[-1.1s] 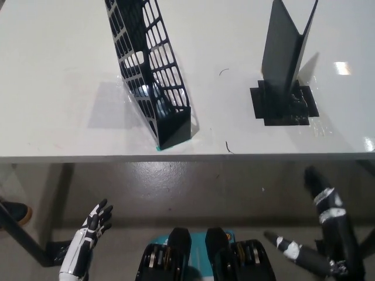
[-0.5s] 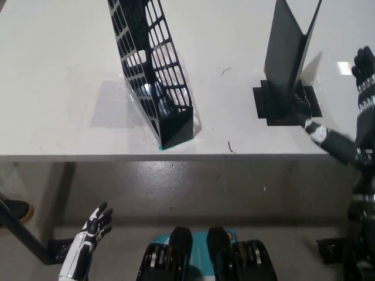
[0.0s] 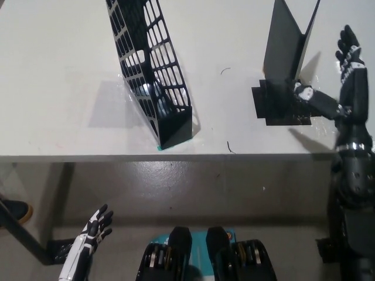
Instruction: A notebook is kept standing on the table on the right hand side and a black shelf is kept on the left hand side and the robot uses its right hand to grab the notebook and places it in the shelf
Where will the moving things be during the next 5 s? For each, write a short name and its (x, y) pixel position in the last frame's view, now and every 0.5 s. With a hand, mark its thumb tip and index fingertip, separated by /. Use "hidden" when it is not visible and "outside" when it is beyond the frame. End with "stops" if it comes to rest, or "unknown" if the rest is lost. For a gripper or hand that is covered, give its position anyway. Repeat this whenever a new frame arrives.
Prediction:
black notebook: (287, 52) (287, 51) (283, 50) (276, 43) (282, 11) (281, 6) hidden hidden (150, 14) (147, 39) (142, 52)
right robot hand: (287, 81)/(347, 25) (266, 63)/(316, 25) (270, 39)/(310, 28) (281, 22)/(313, 22) (284, 0)/(326, 0) (282, 0)/(331, 0) outside outside outside (125, 8)/(163, 0) (99, 27)/(146, 0)

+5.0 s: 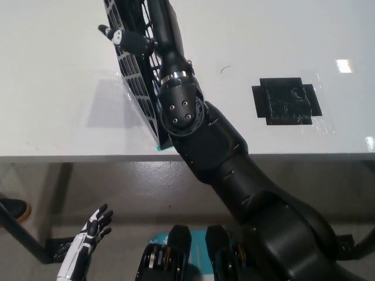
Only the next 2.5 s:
right robot hand: (99, 27)/(146, 0) (100, 0)/(154, 0) outside (272, 89)/(356, 22) (265, 194)/(312, 134) (257, 229)/(292, 176)

